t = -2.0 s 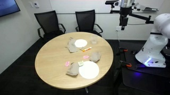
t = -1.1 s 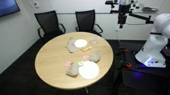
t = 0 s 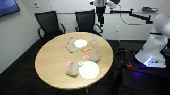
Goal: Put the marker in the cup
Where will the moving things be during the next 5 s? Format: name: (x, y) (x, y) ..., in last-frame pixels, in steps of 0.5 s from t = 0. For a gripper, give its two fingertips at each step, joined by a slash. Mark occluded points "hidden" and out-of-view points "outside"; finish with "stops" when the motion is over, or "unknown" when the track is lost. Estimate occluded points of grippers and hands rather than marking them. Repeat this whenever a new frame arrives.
orange and white marker: (87, 49) (87, 49) (87, 49) (87, 49) (87, 49) (87, 49) (87, 49) (87, 49) (87, 49) (87, 49) (87, 45)
gripper: (99, 22)/(101, 27) (92, 27)/(95, 32) (88, 34)/(91, 39) (88, 40)/(91, 44) (88, 43)/(91, 47) (88, 44)/(91, 48) (86, 44)/(89, 49) (85, 46)/(88, 51) (85, 48)/(87, 51) (86, 50)/(87, 51) (86, 45)/(86, 46)

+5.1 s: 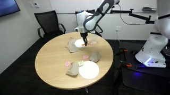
orange and white marker: (87, 44) (85, 37) (85, 34) (85, 33) (84, 32) (83, 29) (86, 27) (90, 26) (92, 26) hidden hidden
gripper: (85, 44)/(86, 45) (83, 36)/(83, 37) (83, 33)/(83, 34) (83, 33)/(82, 34) (82, 31)/(81, 32) (82, 28)/(81, 29) (85, 25)/(84, 26) (91, 23)/(89, 24) (94, 23)/(92, 23) (94, 24)/(93, 24) (96, 25)/(94, 25)

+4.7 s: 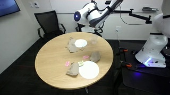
gripper: (95, 24)/(93, 24) (96, 26)/(95, 26) (97, 28)/(95, 28) (96, 30)/(95, 30) (95, 32)/(94, 32) (94, 34)/(93, 34) (94, 35)/(92, 35) (95, 35)/(90, 35) (95, 34)/(89, 33) (96, 28)/(90, 27) (97, 22)/(90, 21)

